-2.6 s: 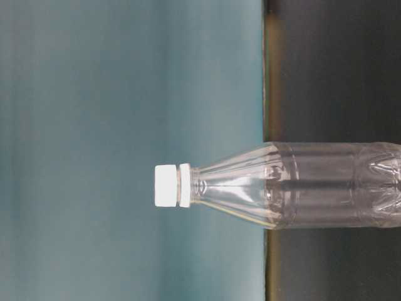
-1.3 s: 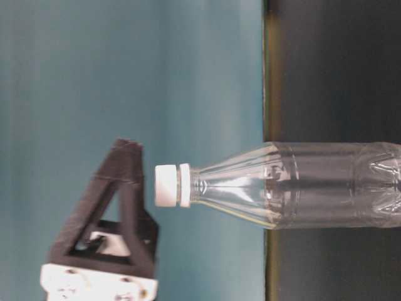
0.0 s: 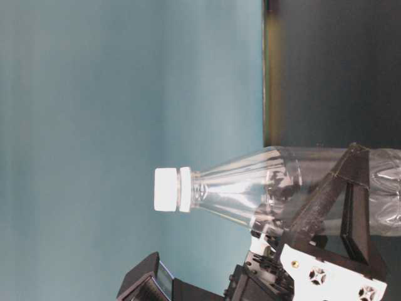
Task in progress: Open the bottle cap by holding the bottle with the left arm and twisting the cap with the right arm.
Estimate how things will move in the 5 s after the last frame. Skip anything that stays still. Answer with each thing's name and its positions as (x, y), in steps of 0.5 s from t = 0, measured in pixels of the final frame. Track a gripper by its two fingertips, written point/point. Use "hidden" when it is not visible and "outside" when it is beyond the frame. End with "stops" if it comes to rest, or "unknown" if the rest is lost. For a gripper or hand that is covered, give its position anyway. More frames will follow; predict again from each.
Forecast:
left gripper: outside outside (122, 0)/(94, 5) (118, 88)/(87, 138) (141, 148)/(115, 213) (170, 153)/(154, 215) (176, 161)/(167, 204) (175, 168)/(169, 193) (171, 182)/(170, 183) (169, 196)/(172, 175) (170, 197)/(177, 167)
right gripper: (359, 145)/(321, 146) (360, 143)/(323, 145) (360, 141)/(324, 143) (359, 141)/(325, 143) (359, 140)/(324, 143) (360, 138)/(324, 142) (359, 137)/(323, 141) (360, 136)/(324, 141) (361, 136)/(324, 140) (361, 137)/(325, 140) (363, 134)/(326, 137)

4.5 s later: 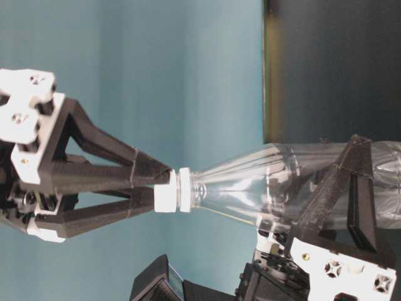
left gripper: (169, 196)/(172, 175) (170, 198)/(177, 167) (170, 196)/(177, 168) (157, 186)/(158, 163) (99, 143)/(69, 201) (145, 152)/(129, 223) (172, 146)/(166, 201) (176, 162)/(170, 198) (173, 172)/(171, 188) (170, 187)/(175, 173) (170, 196)/(180, 166)

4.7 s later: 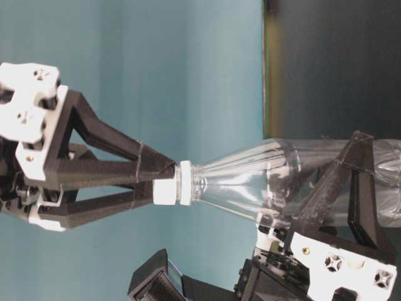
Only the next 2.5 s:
white bottle cap: (165, 183) (165, 183) (165, 183) (165, 181) (165, 175) (165, 175)
left gripper: (169, 191)/(176, 169) (170, 199)/(182, 164) (173, 203)/(187, 162) (168, 206)/(185, 162) (119, 190)/(135, 163) (43, 127)/(46, 150)
right gripper: (363, 133)/(326, 136) (363, 132)/(326, 136) (363, 132)/(326, 136) (364, 131)/(327, 135) (366, 126)/(328, 130) (366, 125)/(328, 130)

